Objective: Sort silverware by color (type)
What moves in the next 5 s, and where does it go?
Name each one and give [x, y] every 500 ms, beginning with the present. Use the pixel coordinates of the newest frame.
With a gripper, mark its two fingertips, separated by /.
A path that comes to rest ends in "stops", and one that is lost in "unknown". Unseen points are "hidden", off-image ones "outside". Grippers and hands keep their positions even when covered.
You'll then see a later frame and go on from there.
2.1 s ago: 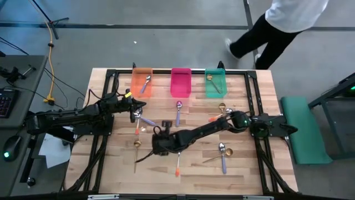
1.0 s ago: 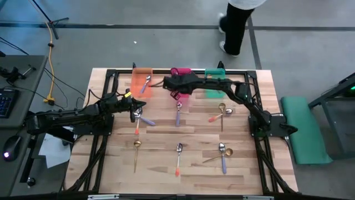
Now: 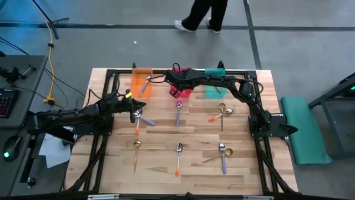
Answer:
robot's left gripper: [146, 104]/[146, 104] [146, 106]/[146, 106] [148, 105]/[148, 105] [154, 108]/[154, 108] [156, 107]/[156, 107] [153, 109]/[153, 109] [148, 113]/[148, 115] [147, 119]/[147, 123] [146, 119]/[145, 123] stops
robot's right gripper: [180, 85]/[182, 82] [172, 95]/[172, 94] [187, 104]/[187, 104] [191, 102]/[191, 102] [192, 91]/[192, 91] [191, 90]/[191, 90] [192, 85]/[192, 85] stops

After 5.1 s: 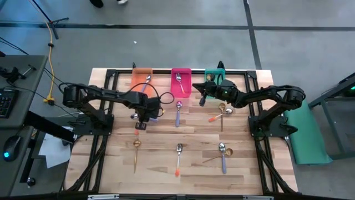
blue-handled silver spoon: [144, 118] [150, 106] [143, 83] stops
robot's left gripper: [148, 118]/[147, 119] [154, 104]/[154, 105] [145, 80]/[146, 81] [142, 78]/[143, 78] [144, 79]/[145, 80] [146, 75]/[147, 76] [157, 78]/[157, 78] [164, 96]/[164, 96] [161, 101]/[161, 101] stops
robot's right gripper: [192, 84]/[192, 84] [192, 85]/[192, 85] [192, 85]/[192, 85] [192, 85]/[192, 85] [192, 85]/[192, 85] [192, 85]/[192, 85] [192, 86]/[192, 86] [192, 86]/[192, 86] [194, 95]/[194, 95] [204, 123]/[204, 123] [216, 141]/[216, 140]

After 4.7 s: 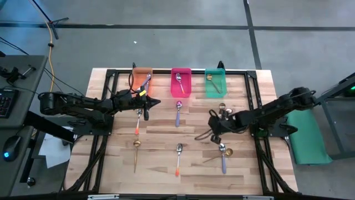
gold spoon: [220, 156] [220, 156] hidden hidden hidden [219, 112] [218, 94] [217, 77] hidden hidden [213, 83]
robot's right gripper: [210, 127]/[210, 127] [219, 149]/[219, 145] [216, 160]/[216, 155] [216, 159]/[216, 156] [215, 156]/[215, 156] [215, 130]/[215, 130] [216, 90]/[216, 90] [216, 76]/[216, 76] [215, 79]/[215, 79] [217, 80]/[214, 79] [208, 73]/[207, 73]

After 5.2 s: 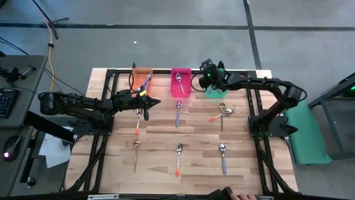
orange-handled silver spoon: [221, 116] [221, 116] [221, 116] [221, 116] [221, 116] hidden hidden hidden hidden [184, 79] [183, 83]
robot's right gripper: [206, 70]/[206, 70] [199, 92]/[199, 92] [216, 113]/[216, 111] [218, 117]/[218, 113] [218, 116]/[218, 116] [207, 111]/[207, 111] [181, 87]/[181, 87] [177, 71]/[177, 71] [177, 75]/[177, 75] [182, 74]/[182, 74] [181, 82]/[181, 82]

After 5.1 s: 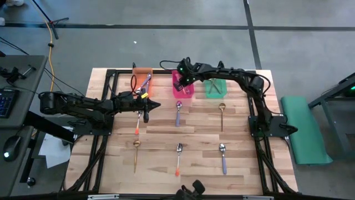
robot's right gripper: [181, 83]/[181, 82] [181, 81]/[183, 80] [199, 93]/[199, 93] [190, 93]/[190, 93] [191, 88]/[191, 88] [193, 97]/[193, 97] [195, 103]/[195, 103] stops

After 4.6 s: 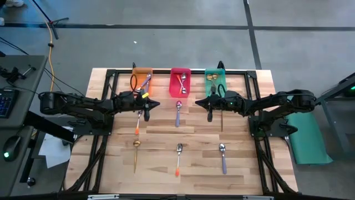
orange-handled silver spoon: [138, 120] [138, 120] [138, 120] [138, 120] [138, 120] [138, 120] [138, 120] [140, 119] [152, 103] [167, 84] [179, 75]
robot's left gripper: [160, 103]/[160, 103] [159, 98]/[159, 98] [157, 96]/[157, 96] [158, 102]/[158, 103] [156, 106]/[157, 108] [142, 115]/[143, 116] [137, 116]/[139, 117] [138, 117]/[138, 117] [157, 104]/[157, 104] [168, 78]/[168, 78] [181, 75]/[181, 75]
robot's right gripper: [195, 102]/[195, 102] [195, 102]/[195, 101] [194, 94]/[194, 94] [193, 97]/[193, 97] stops

